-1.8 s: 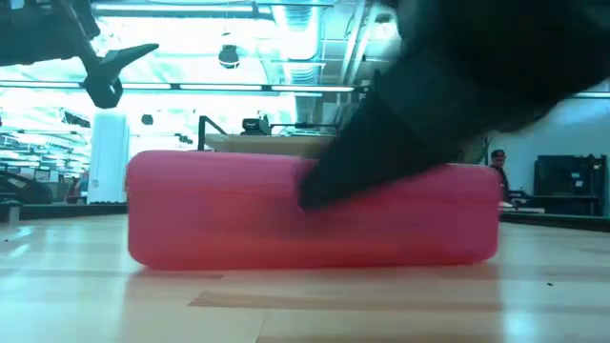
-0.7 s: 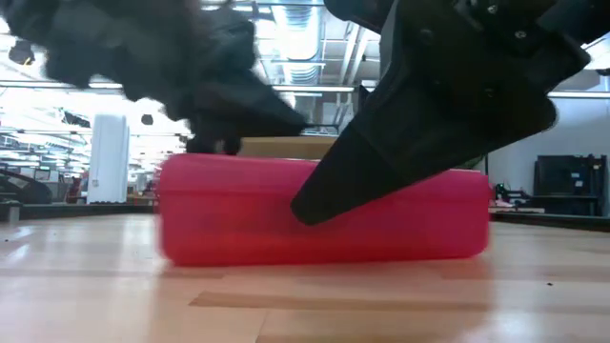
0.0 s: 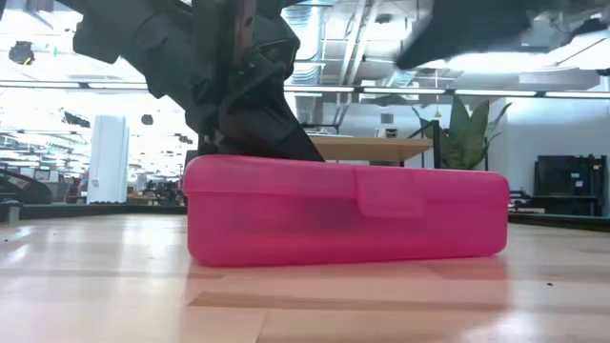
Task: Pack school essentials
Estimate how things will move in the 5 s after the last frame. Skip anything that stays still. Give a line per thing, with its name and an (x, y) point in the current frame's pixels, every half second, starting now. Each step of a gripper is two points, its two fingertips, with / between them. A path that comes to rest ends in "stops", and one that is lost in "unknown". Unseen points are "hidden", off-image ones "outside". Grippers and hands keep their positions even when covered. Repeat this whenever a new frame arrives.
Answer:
pink plastic pencil box: (344, 212) (341, 212) (321, 213) (314, 210) (313, 209) (313, 209) (313, 209) (311, 209) (297, 208) stops
robot's left gripper: (303, 193)/(303, 193) (301, 195)/(301, 195) (306, 163)/(306, 163) (293, 142)/(293, 142) (292, 52)/(292, 52) outside (224, 15)/outside (196, 22)/outside (145, 1)/outside (141, 10)/(138, 4) (148, 21)/(146, 17)
robot's right gripper: (388, 45)/(377, 68) (358, 196)/(359, 192) (353, 217)/(353, 216) (353, 241)/(354, 239) (368, 191)/(368, 189) (401, 137)/(394, 116) (378, 165)/(362, 131) (370, 186)/(356, 151) (353, 180)/(351, 163) (324, 92)/(325, 88) (417, 169)/(396, 134)

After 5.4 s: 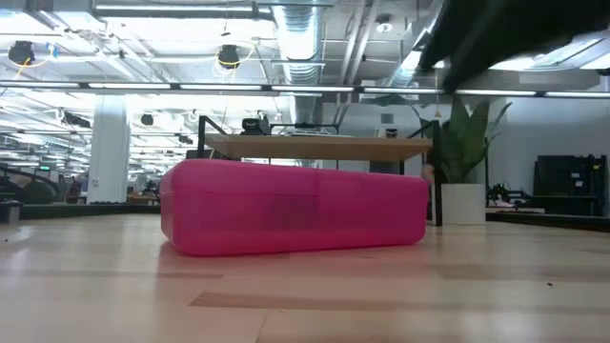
robot's left gripper: outside outside outside outside (132, 48)/(132, 46) outside outside outside stops
robot's right gripper: (413, 96)/(399, 74) outside (497, 9)/(503, 32) outside/(489, 13) outside (486, 54)/(475, 78) (473, 89)/(470, 102) (469, 95)/(470, 104) stops

